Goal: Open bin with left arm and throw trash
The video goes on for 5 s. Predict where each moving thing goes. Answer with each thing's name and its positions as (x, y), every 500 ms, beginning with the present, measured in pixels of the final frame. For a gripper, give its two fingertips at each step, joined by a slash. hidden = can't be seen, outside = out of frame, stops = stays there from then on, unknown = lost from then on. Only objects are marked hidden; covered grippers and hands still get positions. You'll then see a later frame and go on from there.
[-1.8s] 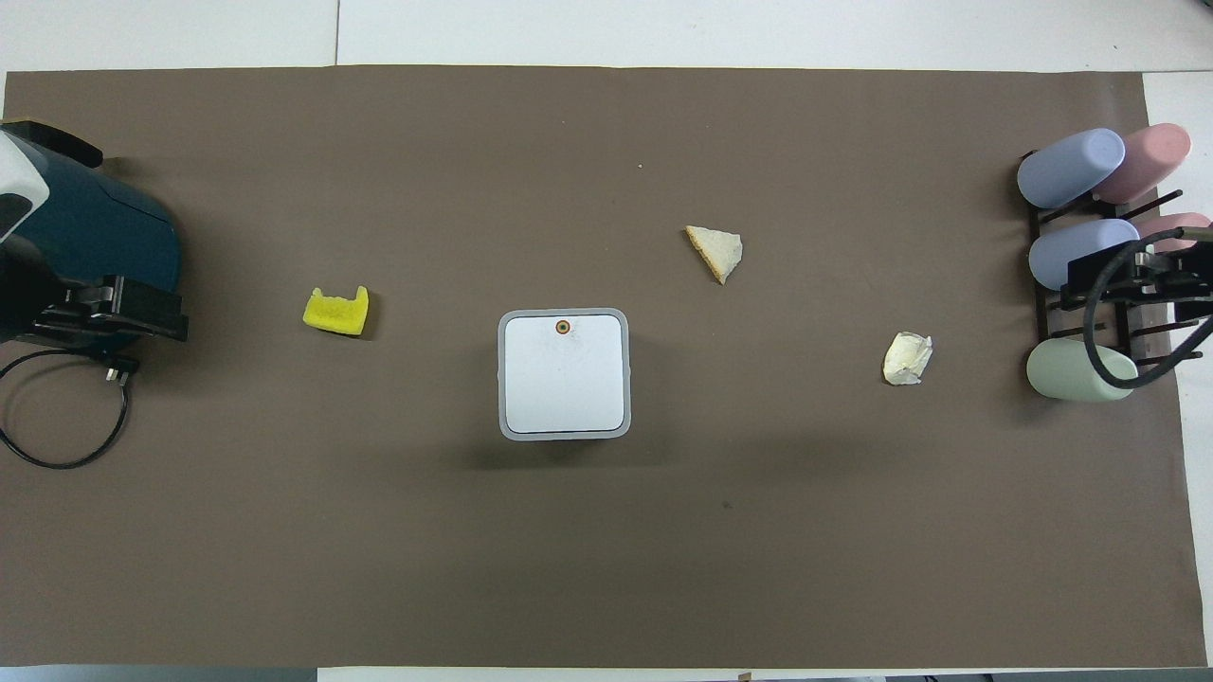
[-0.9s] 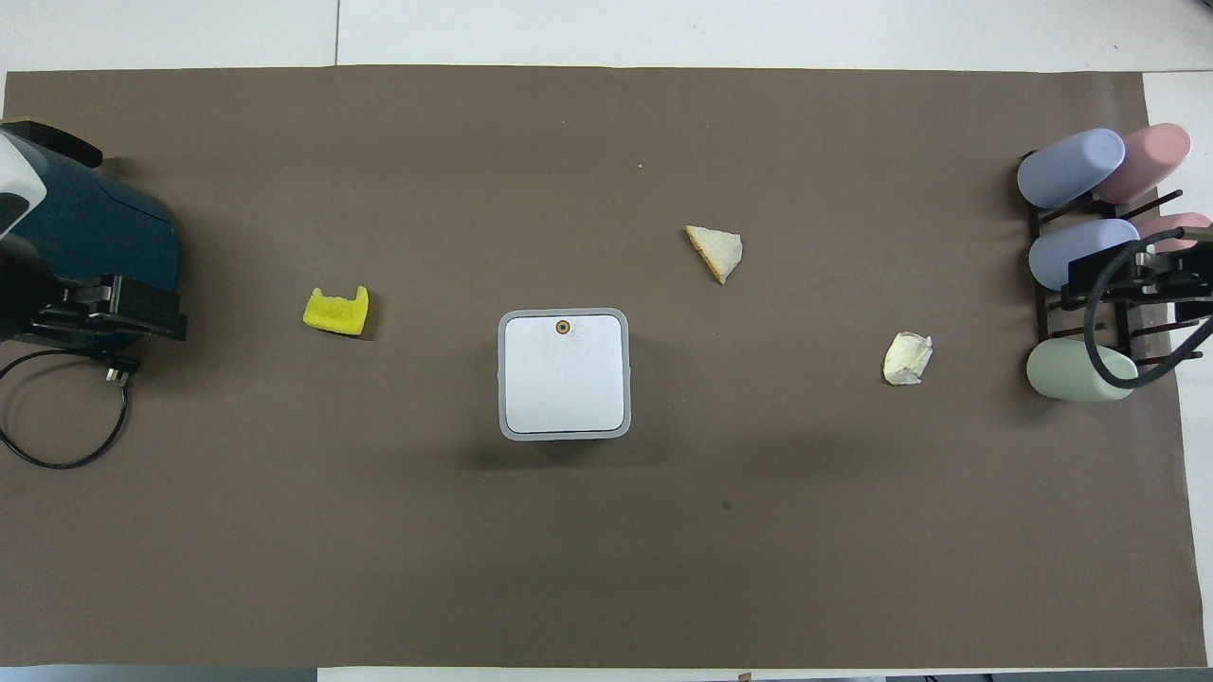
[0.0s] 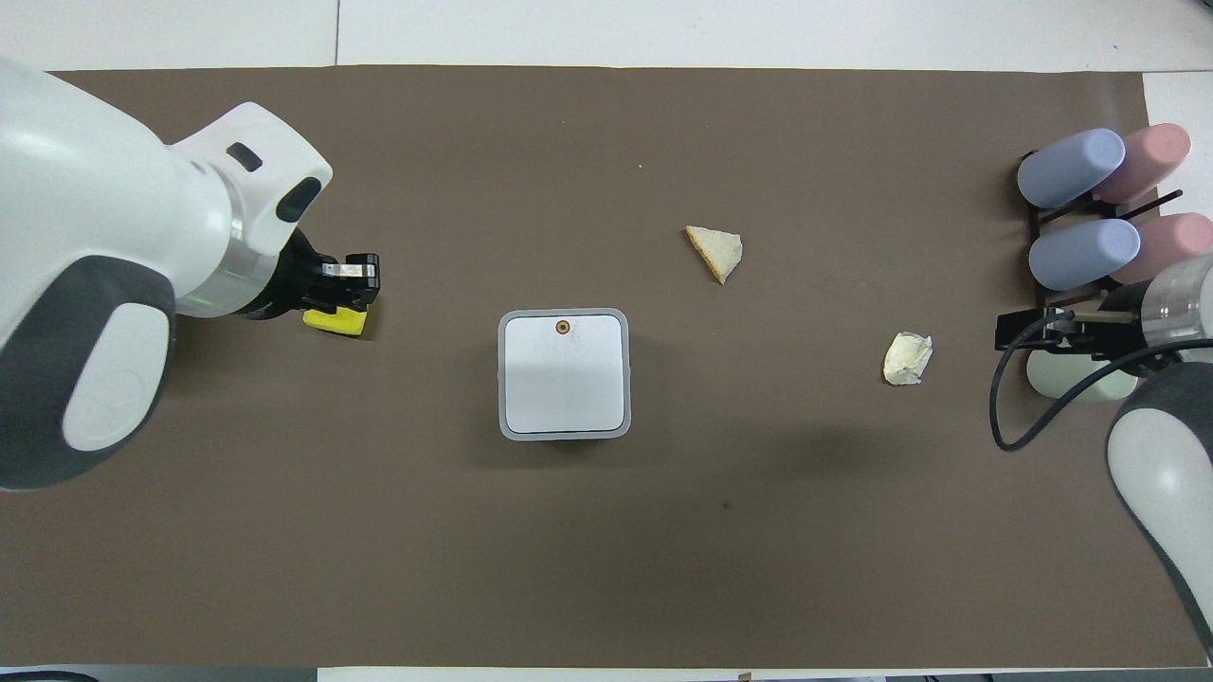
crumpled paper ball: (908, 358) (908, 358) (908, 358) (908, 359) (910, 364) (917, 346) (953, 338) (963, 338) (968, 340) (947, 343) (805, 340)
robot's left gripper: (362, 296)/(333, 298) (489, 297)/(488, 297) (537, 313)/(536, 313) (549, 325)/(548, 325) (552, 326)/(551, 326) (560, 330)/(559, 330) (560, 330)/(559, 330) (560, 331)/(559, 330) (541, 346)/(540, 346) (509, 354)/(508, 354) (396, 386)/(395, 386)
robot's right gripper: (1090, 350)/(1000, 341) (1020, 370)/(944, 362) (988, 351)/(919, 338) (959, 361)/(903, 348) (923, 357)/(921, 357) (932, 341)/(931, 340) (975, 331)/(973, 331) (1000, 332)/(998, 331) (991, 336)/(990, 336) (984, 336)/(983, 336) (845, 335)/(843, 335)

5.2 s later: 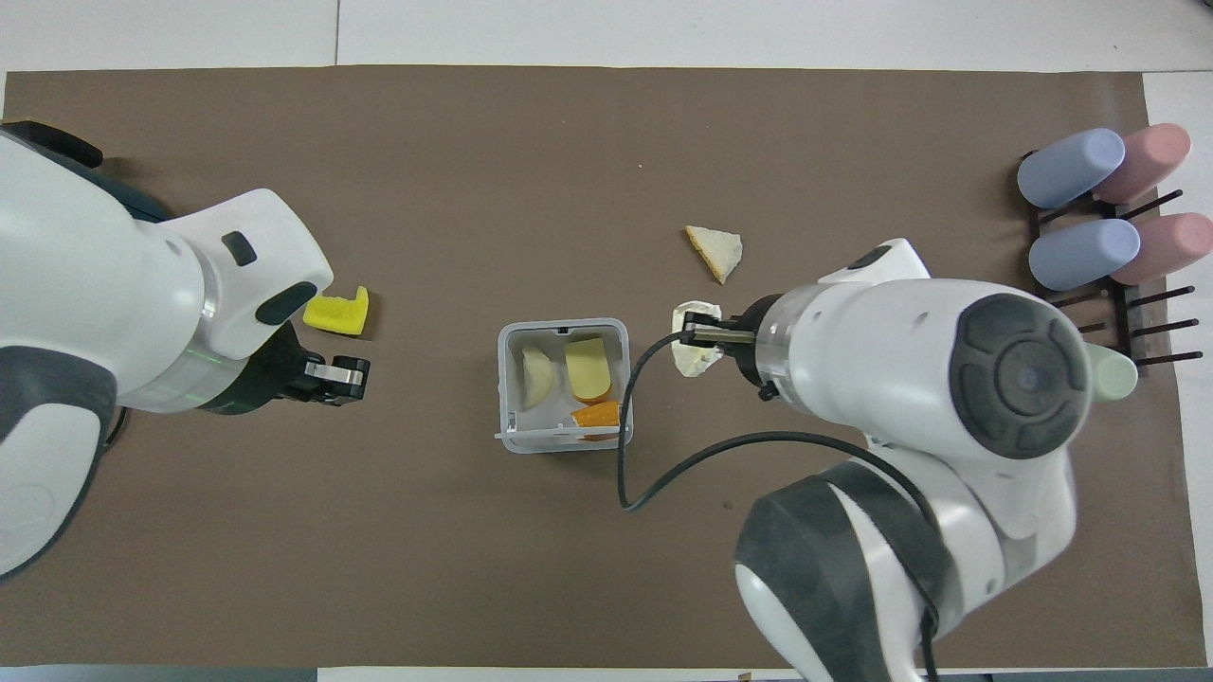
crumpled paper ball: (697, 337) (567, 346) (589, 394) stops
robot's left gripper: (340, 389)/(339, 389) (199, 373)/(195, 373) (161, 373)/(94, 367) (152, 371)/(49, 364) (133, 366)/(25, 358) (131, 357)/(22, 350) (143, 355)/(37, 349) (149, 348)/(45, 345) (177, 323)/(77, 320) (319, 305)/(247, 287) (361, 324)/(302, 298)
robot's right gripper: (726, 335)/(725, 335) (580, 344)/(578, 344) (587, 346)/(560, 344) (684, 334)/(602, 319) (886, 258)/(804, 239) (1040, 295)/(945, 278) (1027, 290)/(933, 275) (880, 247)/(800, 245) (771, 267)/(704, 272) (755, 273)/(693, 279) (740, 264)/(705, 269)

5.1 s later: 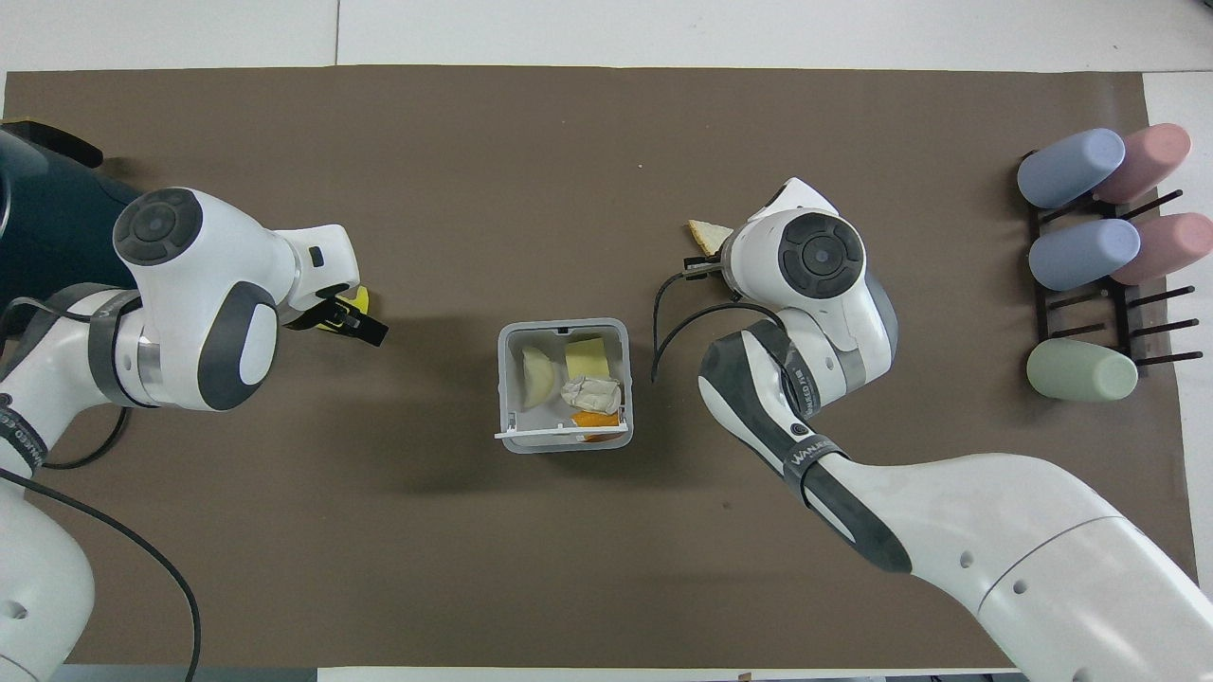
triangular bread piece: (716, 244) (725, 239) (711, 247) (619, 301) (563, 337) (568, 348) (591, 364) stops
yellow sponge piece: (341, 313) (355, 318) (350, 305) (347, 279) (354, 273) (367, 275) (433, 291) (535, 339) (572, 385) (581, 402) (580, 402)
robot's left gripper: (372, 329)/(314, 302) (376, 326)/(349, 313) (363, 302)/(361, 302) (358, 271)/(356, 271) (366, 269)/(365, 269) (371, 269)/(369, 269) (442, 282)/(441, 282) (578, 332)/(576, 332) (570, 367)/(562, 367) (583, 364)/(516, 365) (350, 269)/(261, 280)
robot's right gripper: (734, 262)/(709, 266) (729, 256)/(721, 257) (737, 275)/(728, 275) (624, 336)/(616, 337) (582, 369)/(573, 370) (597, 369)/(552, 376) (668, 327)/(590, 328) (819, 256)/(742, 246) (910, 258)/(825, 252) (1015, 256)/(913, 256) (1053, 277)/(942, 274)

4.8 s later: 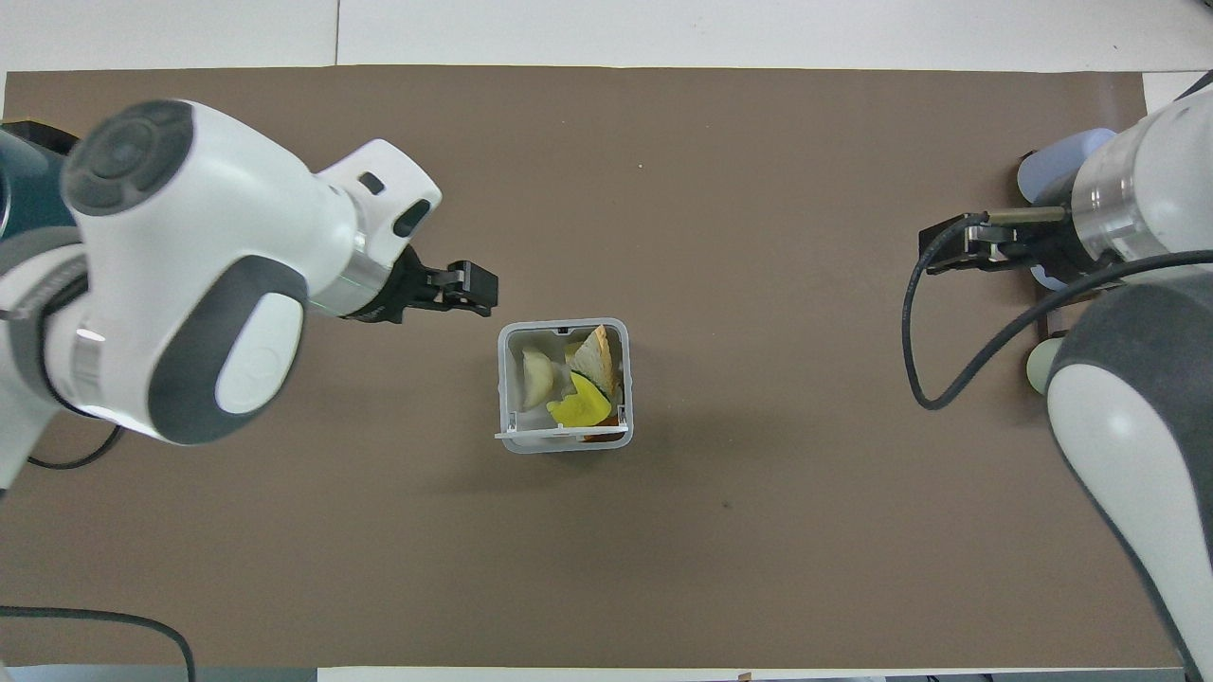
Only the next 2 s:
robot's left gripper: (482, 302)/(402, 310) (240, 281)/(144, 289) (186, 326)/(83, 333) (178, 326)/(72, 328) (180, 352)/(75, 354)
robot's right gripper: (1043, 263)/(934, 262) (1062, 287)/(951, 282) (1089, 287)/(979, 278) (1119, 292)/(1008, 285) (1163, 312)/(1051, 304)

